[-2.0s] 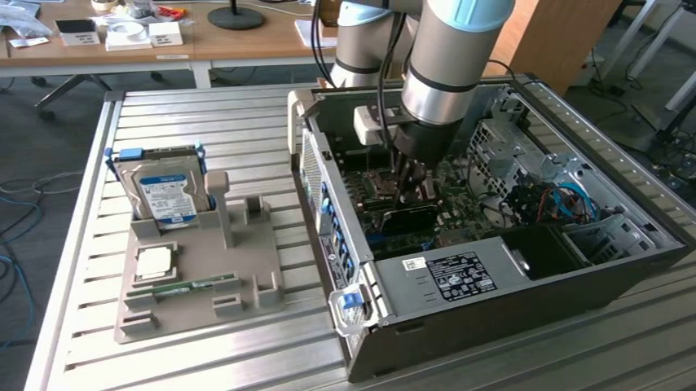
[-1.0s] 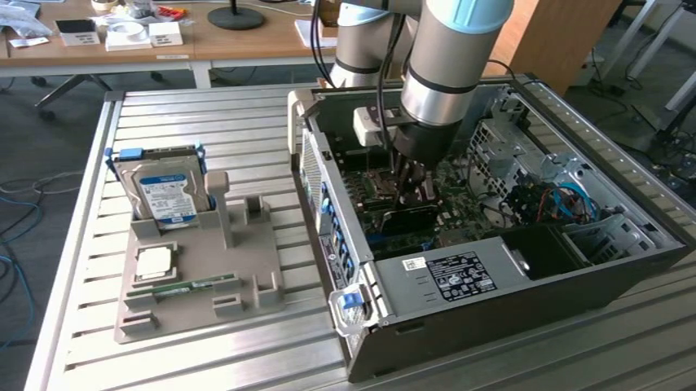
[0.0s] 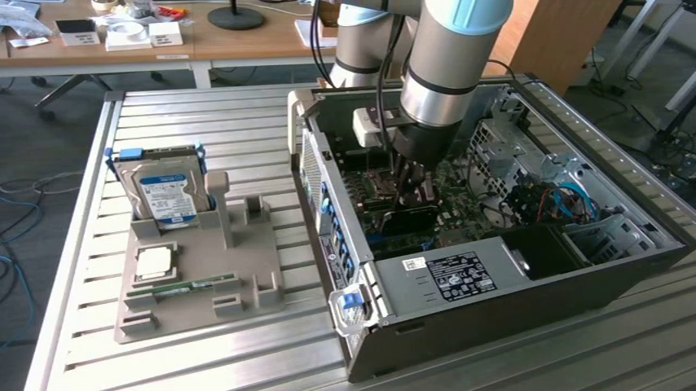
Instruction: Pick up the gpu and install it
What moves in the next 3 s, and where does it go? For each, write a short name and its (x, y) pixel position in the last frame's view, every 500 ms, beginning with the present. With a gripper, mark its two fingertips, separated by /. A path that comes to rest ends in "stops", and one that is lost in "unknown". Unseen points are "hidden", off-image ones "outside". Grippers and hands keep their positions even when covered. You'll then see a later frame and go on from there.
gripper: (400, 206)/(400, 206) (400, 206)/(400, 206) (400, 206)/(400, 206) (400, 205)/(400, 205) (402, 199)/(402, 200) (404, 192)/(404, 193) (406, 185)/(406, 185)

